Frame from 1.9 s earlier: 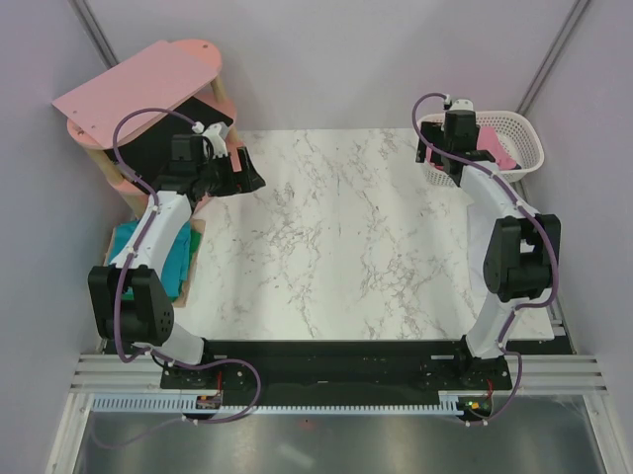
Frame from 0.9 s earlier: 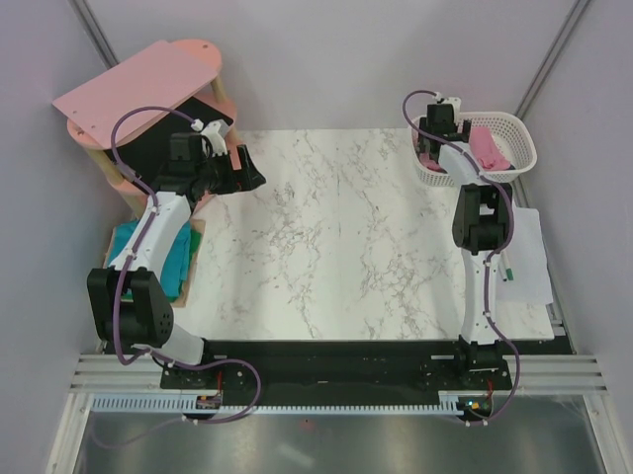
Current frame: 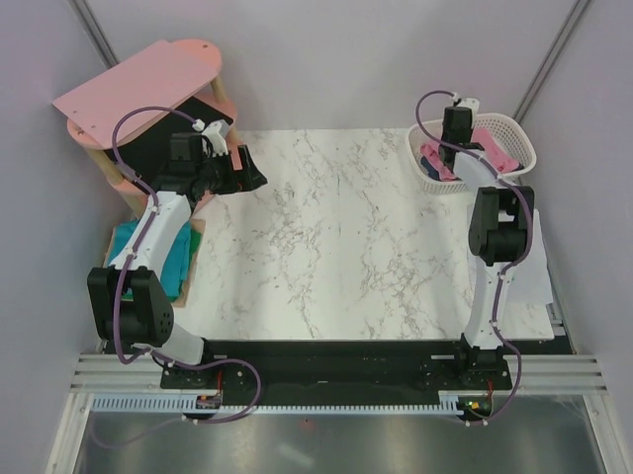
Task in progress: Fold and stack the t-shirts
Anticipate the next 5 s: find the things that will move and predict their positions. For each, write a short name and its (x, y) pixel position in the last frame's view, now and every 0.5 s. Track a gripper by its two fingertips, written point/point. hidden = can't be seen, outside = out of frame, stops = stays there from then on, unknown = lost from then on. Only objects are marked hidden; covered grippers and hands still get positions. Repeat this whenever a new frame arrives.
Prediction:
pink t-shirt: (469, 154) (457, 154) (411, 107) (357, 174) (333, 214) (338, 211) stops
robot's left gripper: (239, 183)/(265, 180) (241, 184)/(266, 181) (242, 184)/(268, 182) (244, 185)/(270, 183) (244, 186)/(270, 184) (244, 186)/(270, 184) (245, 186)/(271, 184) (246, 187)/(272, 185) (277, 193)/(302, 198) (282, 234)/(309, 239) (288, 237)/(315, 242)
robot's right gripper: (457, 147)/(457, 147) (470, 110)/(470, 110) (442, 51)/(442, 51) (351, 144)/(351, 144) (336, 208)/(364, 198) (391, 148)/(391, 148) (403, 171)/(403, 171) (416, 157)/(416, 157) (391, 160)/(421, 160) (384, 224)/(410, 230) (357, 226)/(369, 230)

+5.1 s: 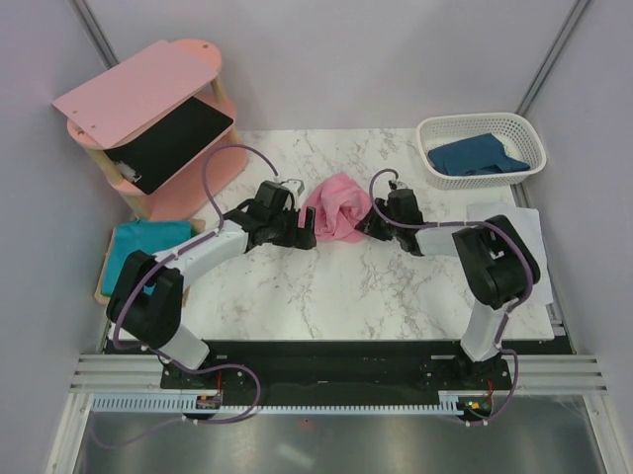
pink t-shirt: (337, 210) (334, 202) (360, 191) (395, 201) (453, 202) (406, 256) (351, 278) (346, 273) stops
robot's left gripper: (288, 238)/(315, 243) (278, 231)/(307, 236) (275, 224)/(304, 229) (261, 219)/(293, 224) (256, 217)/(289, 222) (246, 217)/(281, 221) (221, 219)/(258, 220) (221, 217)/(258, 219) (250, 229)/(282, 232) (262, 242)/(285, 244) (262, 242)/(287, 245)
robot's right gripper: (357, 227)/(363, 229) (360, 180)/(360, 180) (381, 133)/(381, 133) (397, 129)/(397, 129) (573, 78)/(573, 78) (334, 195)/(334, 195) (250, 261)/(250, 261) (267, 258)/(293, 244) (329, 229)/(360, 223) (373, 257)/(397, 254) (384, 277)/(408, 275)

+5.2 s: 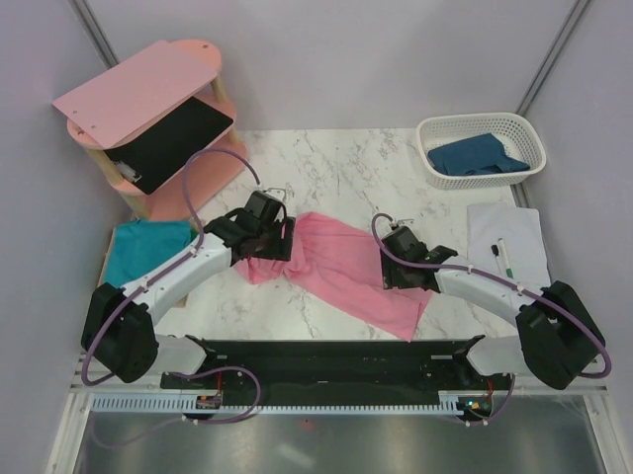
pink t-shirt: (346, 271) (346, 270) (345, 270) (344, 269) (342, 268) (340, 267) (337, 267) (335, 267) (335, 267) (334, 265) (330, 262)
robot's left gripper: (264, 249)/(289, 253) (272, 254)/(297, 259) (271, 251)/(295, 256) (251, 242)/(275, 243) (242, 233)/(265, 233) (230, 233)/(251, 231) (238, 229)/(238, 229) (234, 211)/(261, 205) (253, 253)/(272, 252) (256, 253)/(256, 253) (239, 210)/(239, 210)
robot's right gripper: (388, 282)/(411, 280) (390, 285)/(402, 284) (399, 278)/(399, 278) (402, 253)/(402, 253) (404, 241)/(404, 241) stops

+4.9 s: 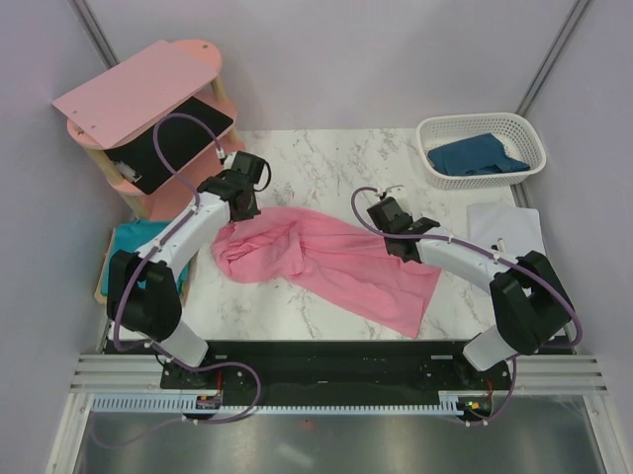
robot's left gripper: (243, 215)/(243, 215) (228, 193)/(250, 188) (222, 217)/(245, 211) (227, 232)/(244, 227) (226, 242)/(239, 238) (235, 231)/(235, 231) (220, 214)/(243, 205) (225, 236)/(239, 230) (224, 240)/(240, 234) (222, 242)/(237, 236) (230, 233)/(230, 233)

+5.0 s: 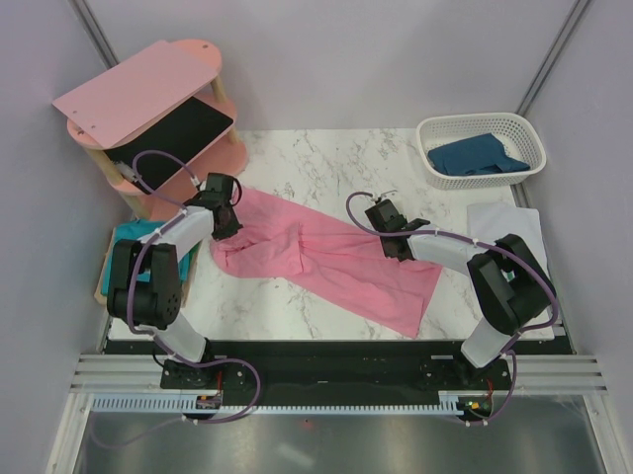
robot's left gripper: (230, 234)/(230, 234) (249, 215)/(249, 215) (258, 220)/(271, 215) (244, 228)/(260, 222) (214, 225)/(234, 216) (219, 231)/(236, 224) (231, 221)/(231, 221) (218, 170)/(218, 170) (211, 176)/(211, 176) (222, 190)/(222, 190) (228, 196)/(228, 196)
robot's right gripper: (399, 247)/(399, 247) (398, 247)/(398, 247) (398, 248)/(398, 248) (398, 249)/(398, 249) (397, 249)/(397, 249) (396, 249)/(396, 249) (398, 250)/(398, 250) (403, 216)/(403, 216) (409, 210)/(409, 210) (409, 206)/(417, 204) (405, 205)/(437, 201)

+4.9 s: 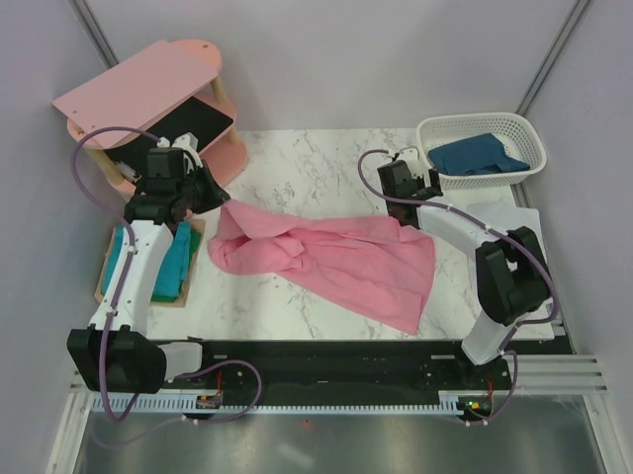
pink t-shirt: (332, 257) (332, 258) (332, 259) (333, 258) (332, 250) (306, 240) (306, 274) (326, 276) (323, 229) (318, 214) (319, 247)
robot's left gripper: (228, 196)/(228, 196) (230, 200)/(230, 200) (231, 202)/(231, 202) (231, 203)/(231, 203) (222, 187)/(222, 187) (152, 183)/(152, 183) (135, 222)/(135, 222) (102, 244)/(102, 244) (151, 115)/(151, 115) (124, 129)/(124, 129) (93, 178)/(93, 178)
robot's right gripper: (405, 204)/(437, 200) (398, 227)/(417, 224) (400, 238)/(412, 235) (412, 232)/(412, 232) (417, 196)/(417, 196) (456, 187)/(456, 187) (485, 188)/(485, 188) (549, 184)/(549, 184) (518, 130)/(518, 130) (534, 101)/(534, 101) (627, 125)/(627, 125)

